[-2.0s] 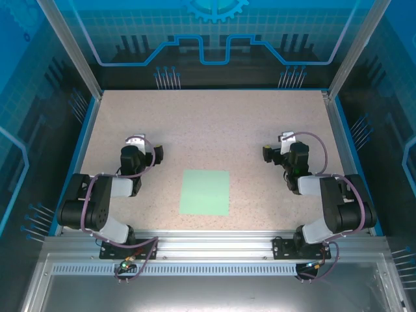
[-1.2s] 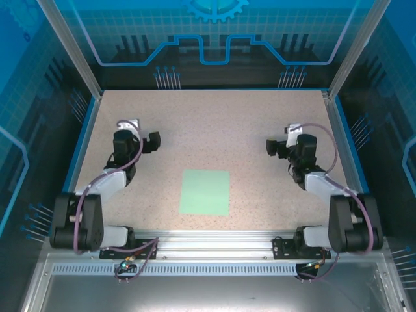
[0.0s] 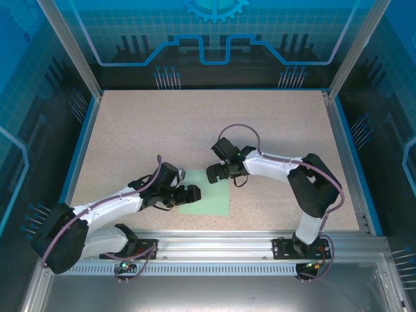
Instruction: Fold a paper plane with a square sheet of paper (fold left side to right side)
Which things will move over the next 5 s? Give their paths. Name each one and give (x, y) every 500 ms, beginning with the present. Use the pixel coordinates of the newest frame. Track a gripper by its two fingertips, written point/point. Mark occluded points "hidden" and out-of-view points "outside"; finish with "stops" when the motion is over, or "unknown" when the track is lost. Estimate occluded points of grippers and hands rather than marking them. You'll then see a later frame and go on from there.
light green paper sheet: (205, 192) (205, 192) (205, 190) (210, 186) (227, 165) (229, 157) (226, 158) (223, 162) (220, 165) (219, 165) (221, 168)
robot's left gripper: (184, 200)/(199, 197) (185, 203)/(200, 199) (186, 202)/(202, 199) (182, 192)/(200, 189) (173, 168)/(189, 165) (189, 147)/(199, 157) (203, 152)/(206, 161) (205, 161)/(206, 161) (205, 168)/(206, 168) (205, 165)/(206, 165) (206, 165)/(212, 164)
robot's right gripper: (213, 177)/(234, 171) (210, 181)/(230, 175) (209, 187)/(221, 183) (216, 184)/(219, 183) (232, 162)/(233, 162) (236, 157)/(237, 155) (239, 161)/(238, 159) (242, 150)/(254, 143) (248, 158)/(267, 159) (236, 168)/(243, 170) (230, 173)/(235, 174)

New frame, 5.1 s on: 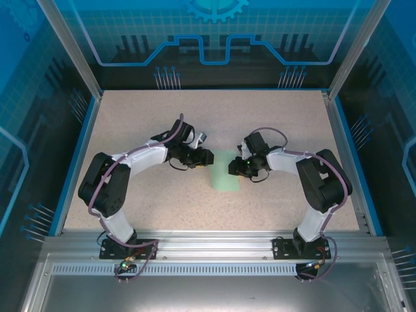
robot's left gripper: (207, 164)/(214, 163) (215, 166)/(222, 164) (218, 165)/(221, 165) (219, 165)/(221, 165) (209, 164)/(218, 162) (207, 173)/(218, 171) (214, 174)/(222, 172) stops
robot's right gripper: (230, 173)/(235, 174) (229, 172)/(234, 174) (228, 157)/(234, 161) (220, 155)/(223, 158) (226, 161)/(226, 161) (232, 163)/(232, 163) (235, 162)/(241, 165) (246, 166)/(253, 169) (247, 171)/(253, 173) stops

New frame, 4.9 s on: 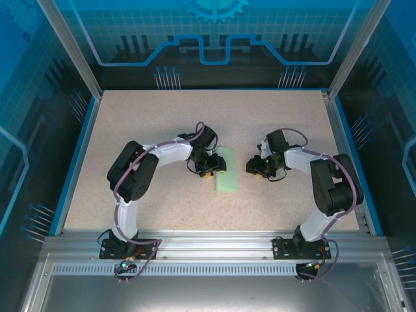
robot's left gripper: (212, 175)/(223, 172) (212, 175)/(223, 172) (212, 175)/(223, 172) (212, 175)/(223, 172) (209, 168)/(222, 165) (224, 170)/(230, 169) (221, 178)/(226, 177) (217, 178)/(223, 177) (207, 176)/(214, 175) (219, 172)/(224, 171) (217, 174)/(222, 173)
robot's right gripper: (247, 171)/(253, 173) (239, 170)/(242, 171) (232, 174)/(234, 175) (233, 179)/(235, 180) stops

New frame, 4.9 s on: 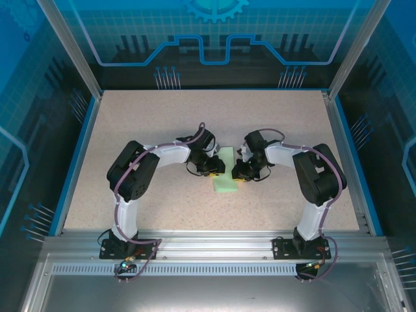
robot's left gripper: (218, 174)/(223, 173) (212, 172)/(217, 170) (215, 166)/(221, 165) (218, 164)/(224, 163) (217, 164)/(223, 162) (216, 157)/(222, 155) (211, 147)/(218, 144) (215, 153)/(222, 151) (220, 169)/(227, 168) stops
robot's right gripper: (233, 179)/(235, 180) (233, 180)/(235, 180) (233, 179)/(235, 180) (233, 180)/(235, 180) (233, 180)/(235, 180) (233, 180)/(235, 180) (233, 180)/(235, 180) (233, 179)/(235, 180) (232, 179)/(234, 179) (231, 152)/(231, 153) (228, 158)/(229, 158)

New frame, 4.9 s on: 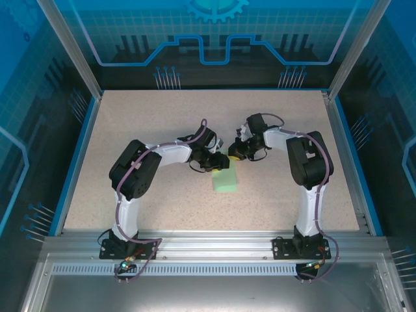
robot's left gripper: (221, 169)/(228, 168) (219, 170)/(228, 169) (223, 173)/(231, 173) (220, 180)/(227, 180) (220, 187)/(227, 189) (218, 194)/(225, 196) (219, 182)/(226, 184) (218, 179)/(226, 180) (218, 192)/(225, 194) (211, 186)/(221, 189) (209, 176)/(218, 175)
robot's right gripper: (228, 156)/(229, 157) (229, 159)/(230, 160) (229, 159)/(230, 160) (229, 159)/(230, 160) (230, 160)/(231, 160) (230, 160)/(231, 160) (230, 160)/(231, 160) (230, 160)/(231, 160) (230, 160)/(231, 160) (230, 155)/(235, 157) (234, 164)/(243, 166)

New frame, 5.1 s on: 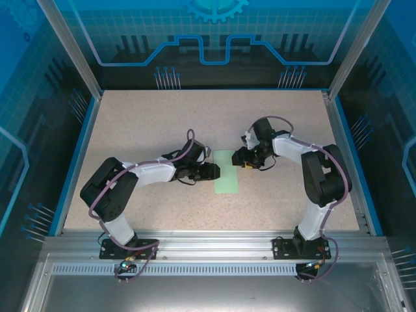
robot's left gripper: (209, 176)/(218, 175) (209, 177)/(218, 176) (209, 177)/(219, 176) (208, 176)/(219, 176) (219, 184)/(232, 192) (225, 180)/(240, 189) (226, 181)/(236, 187) (230, 184)/(231, 185) (230, 185)/(230, 185) (227, 183)/(228, 183) (224, 181)/(224, 181)
robot's right gripper: (233, 164)/(242, 166) (228, 159)/(237, 160) (228, 159)/(235, 161) (227, 164)/(234, 166) (227, 165)/(233, 169) (225, 166)/(231, 169) (225, 165)/(231, 169) (226, 164)/(232, 167) (231, 153)/(240, 159) (245, 172)/(247, 174) (235, 188)/(236, 188)

